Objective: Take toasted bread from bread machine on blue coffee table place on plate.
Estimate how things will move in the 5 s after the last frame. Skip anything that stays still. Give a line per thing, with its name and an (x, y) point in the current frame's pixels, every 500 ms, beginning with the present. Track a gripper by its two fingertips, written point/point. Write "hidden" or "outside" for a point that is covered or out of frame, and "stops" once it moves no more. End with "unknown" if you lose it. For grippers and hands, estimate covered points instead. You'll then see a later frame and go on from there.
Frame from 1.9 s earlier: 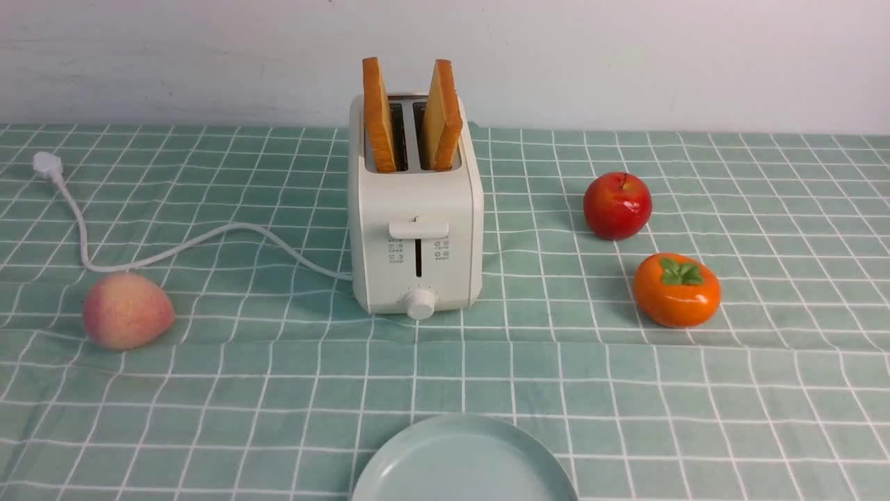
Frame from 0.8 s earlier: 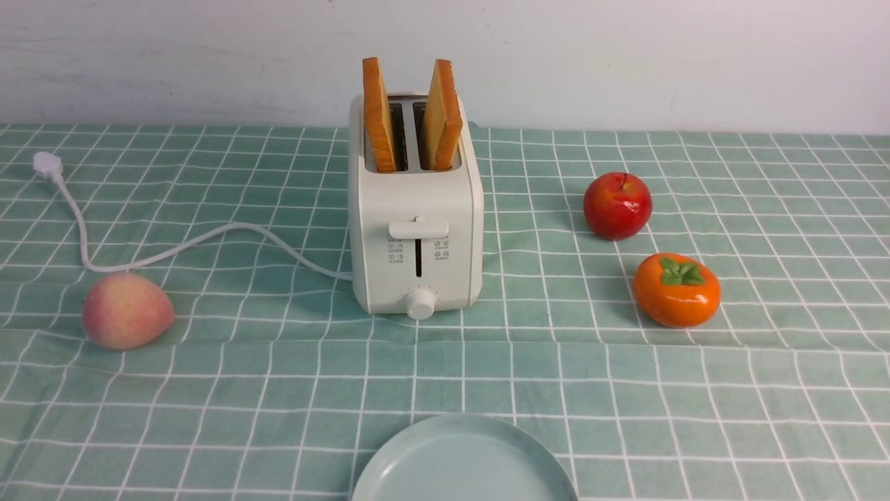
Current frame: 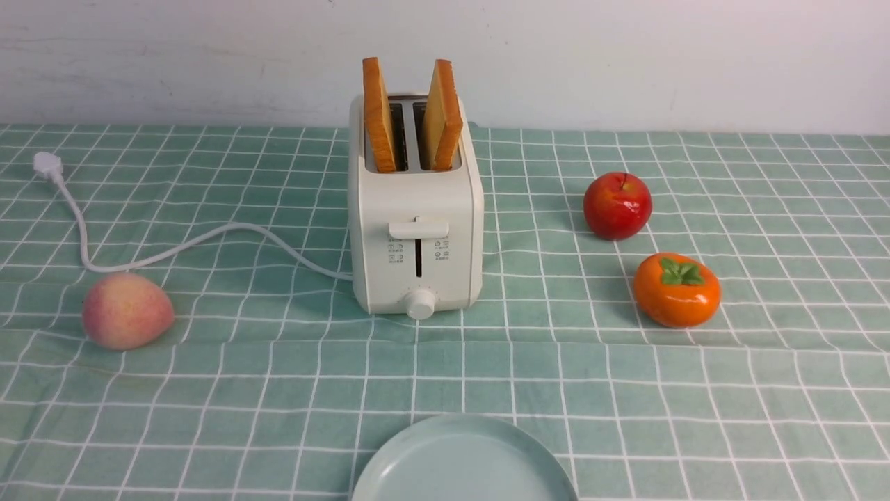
toast slice: (442, 122) (442, 122) (442, 122) (442, 122) (442, 122) (442, 122) (442, 122) (472, 142) (548, 192) (493, 392) (439, 482)
robot's left gripper: outside outside outside/(29, 481) outside outside (121, 334)/(157, 327) (137, 394)/(172, 386) (140, 400)/(175, 392) (138, 428)/(173, 421) (141, 431)/(176, 423) (157, 433)/(191, 426)
robot's right gripper: outside outside outside outside outside (668, 181)/(695, 189) (435, 93)/(477, 96) (440, 106)/(451, 108) outside (489, 375)/(501, 380) (460, 456)/(486, 459)

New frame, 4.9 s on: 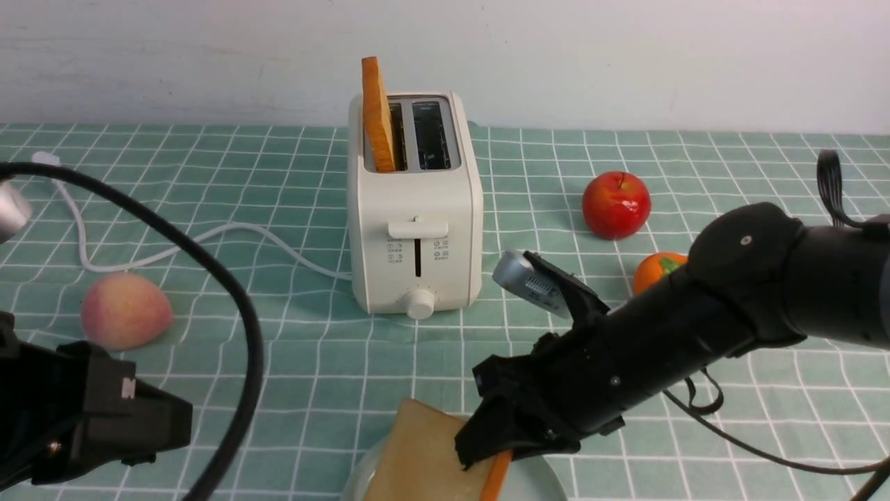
toast slice: (434, 479) (460, 494) stops
toast slice: (378, 121) (378, 121) (378, 121) (378, 121) (378, 121) (331, 58) (431, 309) (445, 438) (437, 446) (429, 454) (424, 459)
robot's left gripper: (149, 435)/(184, 427) (235, 302)/(261, 289) (228, 120)/(281, 95) (307, 78)/(374, 60) (345, 132)/(397, 122) (318, 19)/(328, 19) (425, 205)/(434, 205) (416, 427)/(431, 421) (307, 356)/(375, 340) (276, 284)/(290, 276) outside
robot's right gripper: (457, 453)/(475, 456) (486, 431)/(540, 415) (619, 364)/(681, 340) (713, 378)/(784, 353) (715, 380)/(787, 355) (726, 375)/(799, 347) (730, 366)/(803, 338) (729, 367)/(788, 345) (732, 376)/(774, 362) outside outside

